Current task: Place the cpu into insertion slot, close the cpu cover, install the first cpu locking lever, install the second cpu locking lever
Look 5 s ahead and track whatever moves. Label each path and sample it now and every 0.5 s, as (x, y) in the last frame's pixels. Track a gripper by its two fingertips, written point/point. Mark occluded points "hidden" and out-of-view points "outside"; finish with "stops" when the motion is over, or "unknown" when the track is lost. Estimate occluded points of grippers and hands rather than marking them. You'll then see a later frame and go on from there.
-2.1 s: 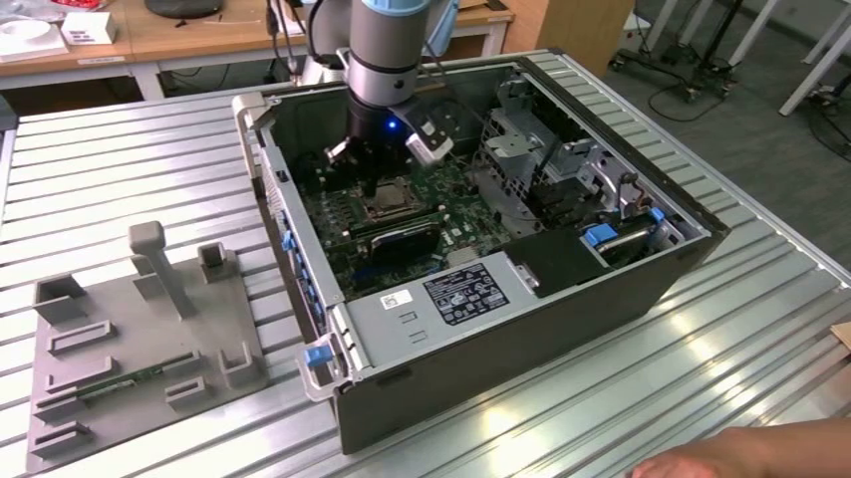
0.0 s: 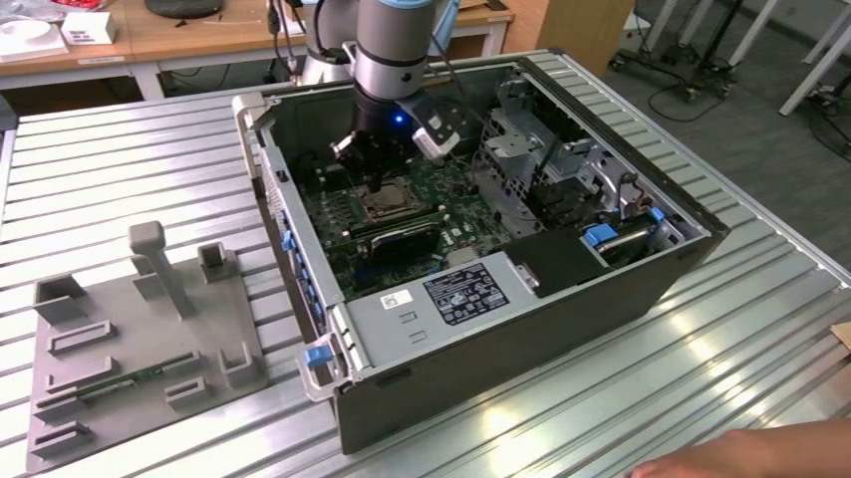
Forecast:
gripper: (375, 191)/(375, 191) (377, 190)/(377, 190) (380, 191)/(379, 191) (382, 193)/(382, 193) (383, 193)/(383, 193) (383, 193)/(383, 193) (384, 194)/(384, 194) (385, 194)/(385, 194) (387, 192)/(386, 192) (390, 191)/(389, 191) (394, 190)/(394, 190)

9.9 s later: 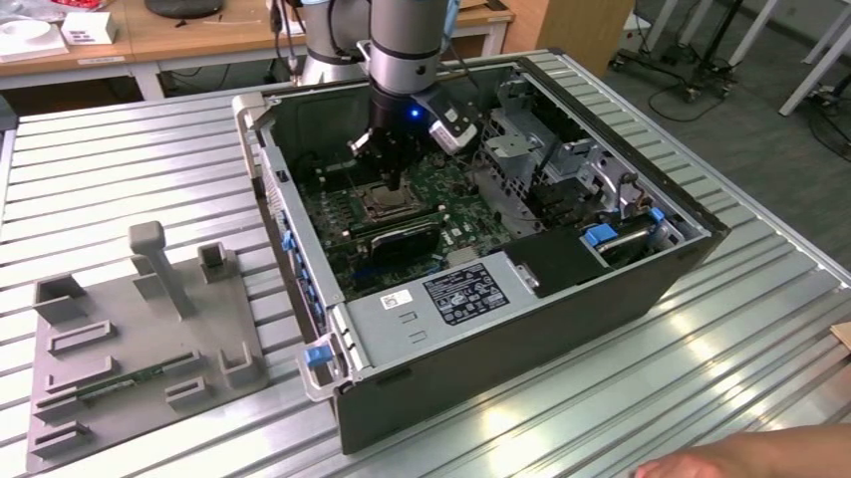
gripper: (393, 189)/(393, 189) (394, 184)/(394, 184) (394, 178)/(394, 178) (394, 175)/(394, 175) (393, 175)/(393, 175) (387, 176)/(387, 177) (380, 179)/(380, 179) (373, 181)/(373, 181) (366, 183)/(366, 183) (359, 185)/(358, 185) (354, 187)/(353, 187)

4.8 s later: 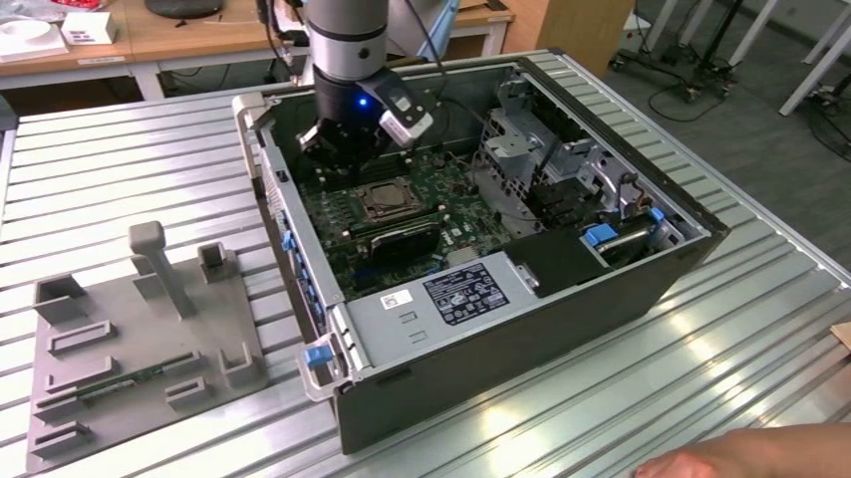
gripper: (355, 187)/(355, 187) (351, 186)/(351, 186) (347, 185)/(347, 185) (345, 183)/(345, 183) (343, 182)/(343, 182) (340, 181)/(340, 181) (338, 178)/(338, 178) (337, 176)/(337, 176) (336, 174)/(336, 174) stops

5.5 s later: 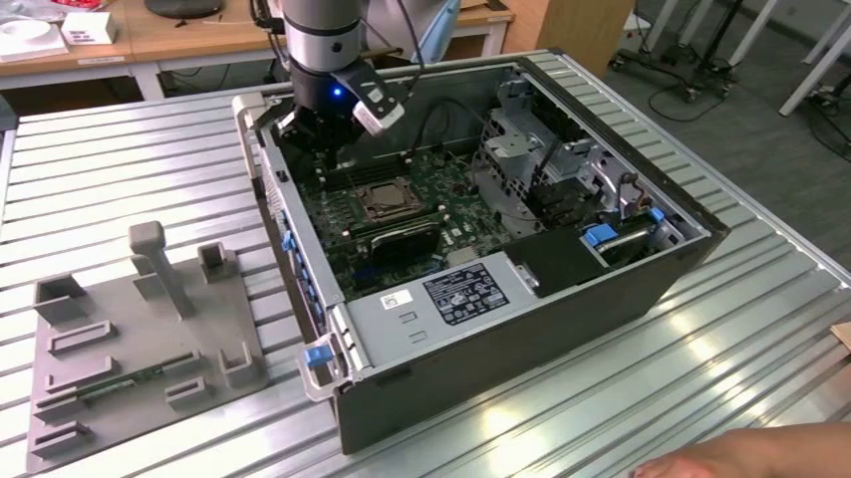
thin metal cpu locking lever: (348, 177) (349, 176) (349, 176) (350, 175) (352, 173) (355, 171) (363, 171) (371, 171) stops
gripper: (333, 168)/(332, 169) (333, 168)/(333, 168) (335, 167)/(335, 167) (338, 165)/(338, 165) (343, 162)/(343, 162) (347, 160)/(347, 160) (353, 158)/(353, 158) (354, 158)/(354, 158) (355, 158)/(355, 158) (360, 158)/(359, 158) (364, 158)/(364, 158)

